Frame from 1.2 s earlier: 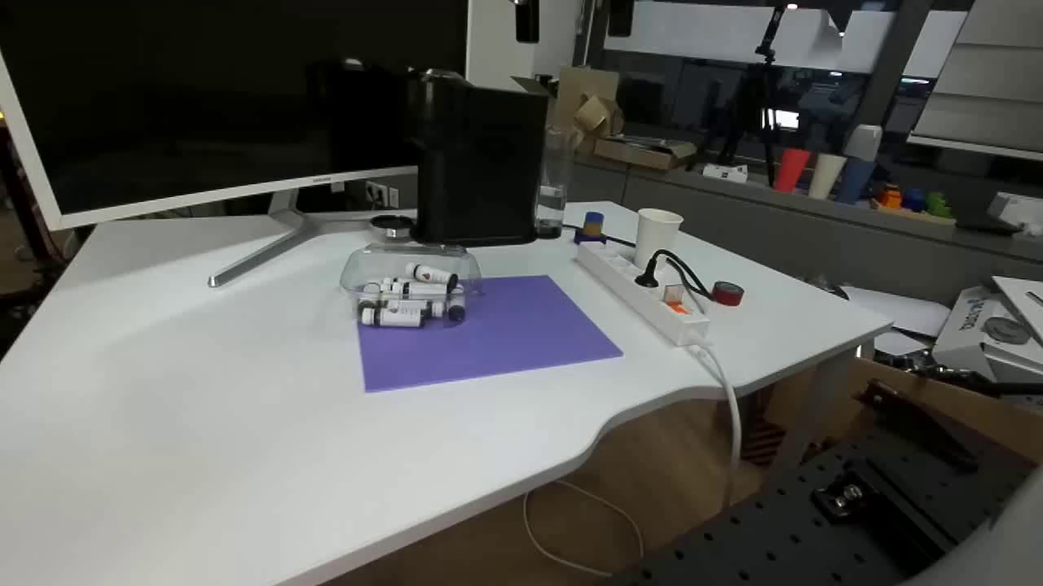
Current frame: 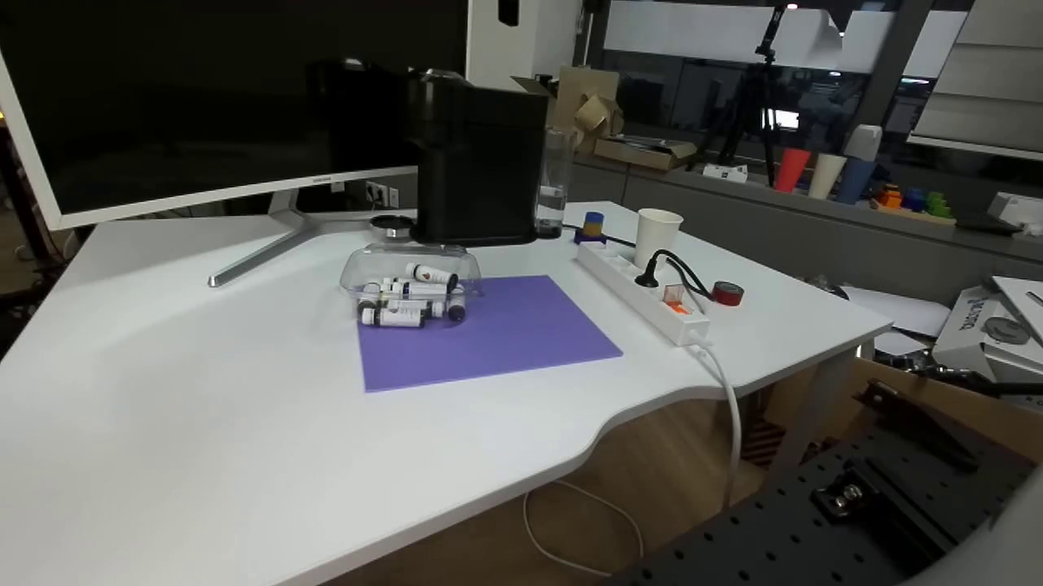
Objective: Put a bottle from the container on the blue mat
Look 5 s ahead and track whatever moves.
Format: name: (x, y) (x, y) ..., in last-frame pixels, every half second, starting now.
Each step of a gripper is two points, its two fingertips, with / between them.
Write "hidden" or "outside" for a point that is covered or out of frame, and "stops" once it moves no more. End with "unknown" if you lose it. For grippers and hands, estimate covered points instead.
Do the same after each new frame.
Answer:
small white bottle with dark cap: (419, 290) (419, 290) (419, 290) (419, 290) (419, 290) (419, 290) (419, 290) (419, 290) (426, 280) (438, 263) (451, 245)
black robot gripper: (508, 24)/(592, 10) (472, 65)/(538, 47) (441, 112)/(472, 92) (440, 124)/(465, 103) (441, 184)/(463, 165) (416, 236)/(431, 211) (403, 262)/(417, 235) (396, 281)/(414, 253) (402, 281)/(420, 255) (418, 266)/(433, 244) (435, 250)/(445, 234)

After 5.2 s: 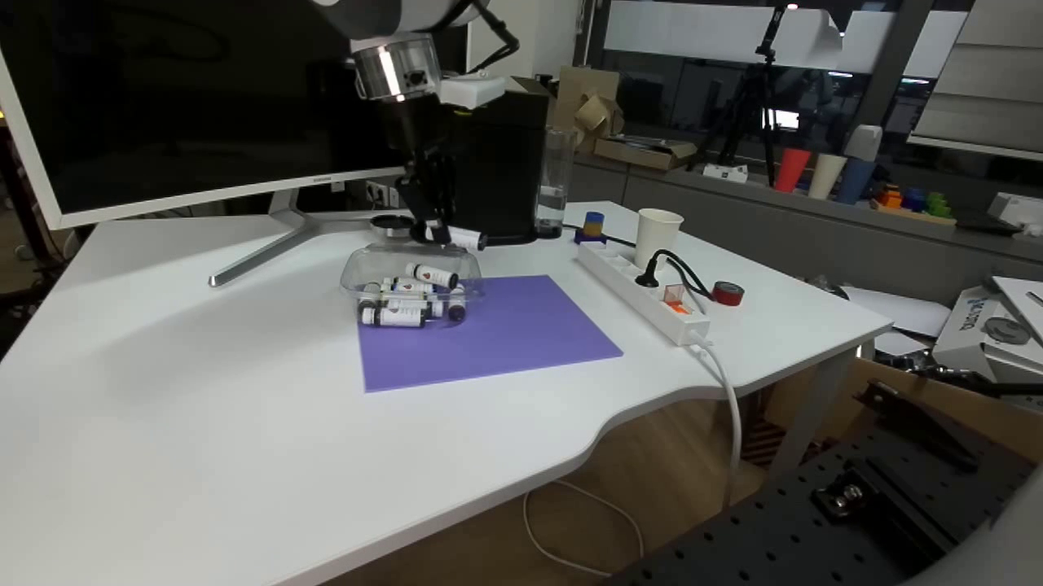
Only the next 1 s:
small white bottle with dark cap: (456, 238) (481, 260) (505, 282)
black robot gripper: (442, 244)/(450, 230) (466, 265)/(476, 251) (491, 286)/(501, 272)

